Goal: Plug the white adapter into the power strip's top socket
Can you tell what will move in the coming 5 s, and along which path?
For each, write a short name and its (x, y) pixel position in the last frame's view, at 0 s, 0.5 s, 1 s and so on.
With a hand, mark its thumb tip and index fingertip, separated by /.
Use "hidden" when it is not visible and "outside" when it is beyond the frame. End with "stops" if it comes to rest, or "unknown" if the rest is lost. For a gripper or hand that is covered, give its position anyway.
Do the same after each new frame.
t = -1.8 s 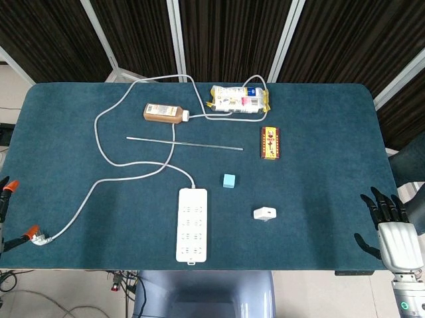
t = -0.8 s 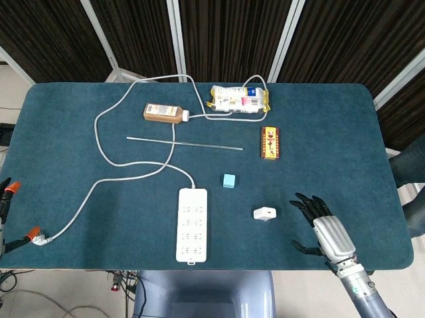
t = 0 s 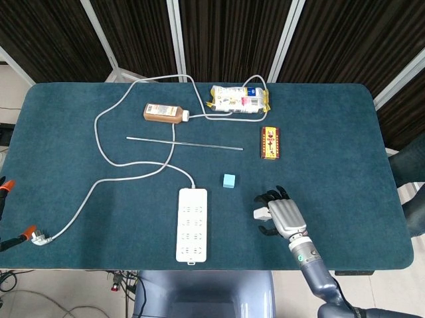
white adapter: (265, 213) (265, 213) (264, 213) (261, 211) (256, 209) (244, 208) (230, 206) (217, 204) (212, 206) (209, 207) hidden
right hand: (260, 227)/(255, 200) (260, 223)/(258, 205) (262, 219)/(260, 206) (259, 217)/(257, 204) (254, 215)/(250, 202) (244, 215)/(235, 201) (229, 214)/(222, 199) (216, 212)/(209, 197) (212, 213)/(204, 197) (208, 213)/(201, 197) (207, 214)/(201, 198)

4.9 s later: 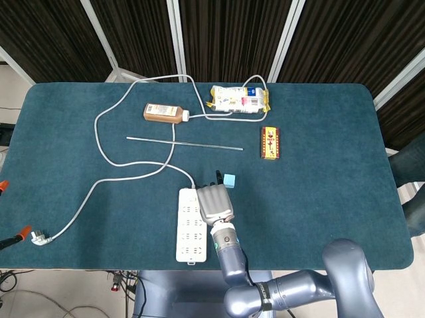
right hand: (208, 213)/(201, 197) (205, 215)/(199, 199) (205, 215)/(198, 199) (204, 216)/(197, 200) (204, 216)/(197, 199) (204, 216)/(198, 200) (203, 216)/(197, 200) (201, 217)/(195, 202) (199, 218)/(193, 202) stops

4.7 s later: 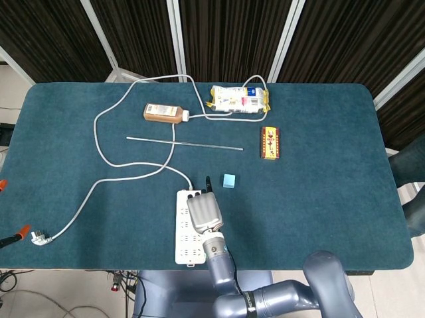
right hand: (198, 218)/(192, 203) (197, 218)/(190, 203) (196, 218)/(189, 204) (196, 219)/(189, 204) (195, 219)/(188, 205) (195, 220)/(188, 205) (197, 221)/(187, 202) (199, 223)/(184, 194) (212, 221)/(197, 184) (225, 219)/(215, 186) (223, 227)/(211, 193)

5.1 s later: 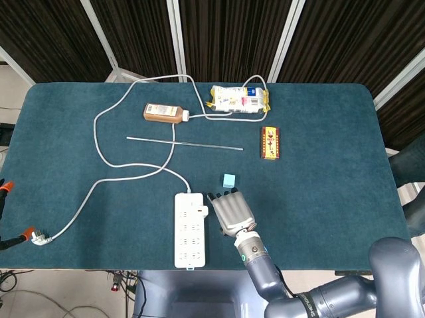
right hand: (222, 229)/(209, 195) (221, 234)/(207, 202) (216, 241)/(201, 208) (212, 241)/(196, 209) (210, 238)/(195, 207) (209, 237)/(194, 206) (204, 238)/(189, 206) (203, 239)/(189, 207) (203, 239)/(189, 207) (224, 213)/(218, 173) (261, 204)/(260, 162)

